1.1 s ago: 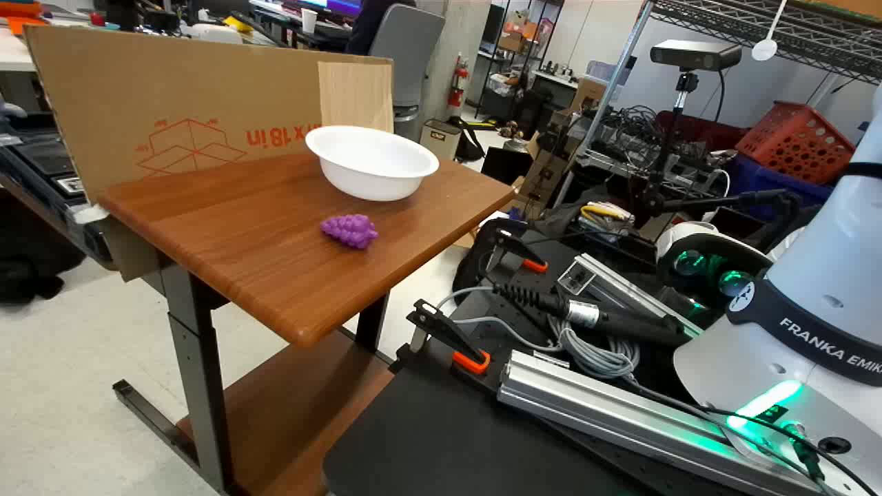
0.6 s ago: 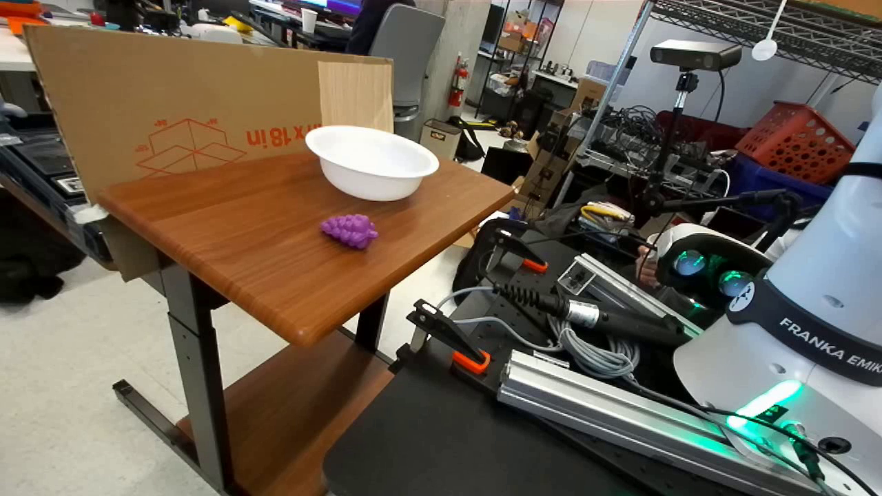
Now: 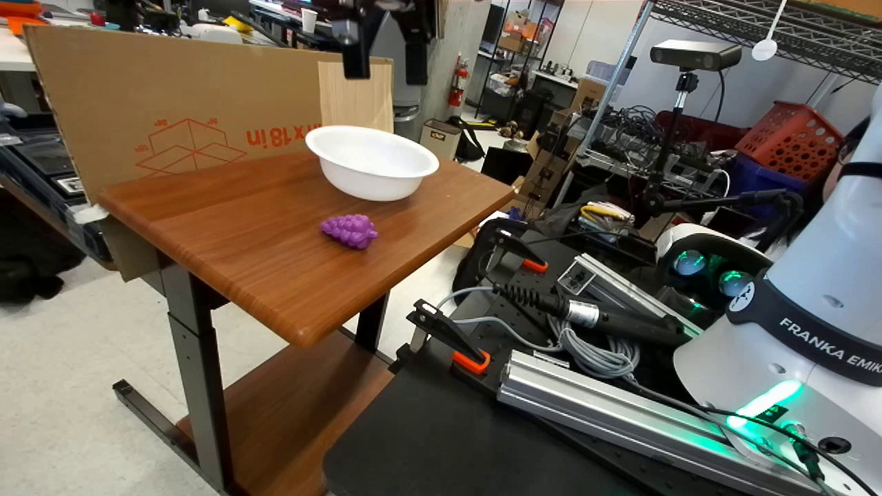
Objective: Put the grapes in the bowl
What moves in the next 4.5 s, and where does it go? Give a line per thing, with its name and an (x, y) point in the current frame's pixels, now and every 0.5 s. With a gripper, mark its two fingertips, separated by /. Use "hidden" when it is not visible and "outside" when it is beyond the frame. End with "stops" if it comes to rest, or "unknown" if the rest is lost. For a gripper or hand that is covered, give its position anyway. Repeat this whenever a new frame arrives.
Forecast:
purple toy grapes: (350, 230) (351, 230) (361, 230) (363, 228) (356, 225) (350, 214) (356, 88) (364, 40) (373, 83) (381, 125)
gripper: (415, 86)/(362, 83) (379, 158)/(325, 181) (389, 196)/(338, 225) (392, 206)/(339, 233) (387, 224)/(336, 239) (365, 232)/(339, 236) (335, 131)/(333, 131) (368, 77)/(368, 77) (386, 145)/(386, 144) (386, 165)/(385, 165)

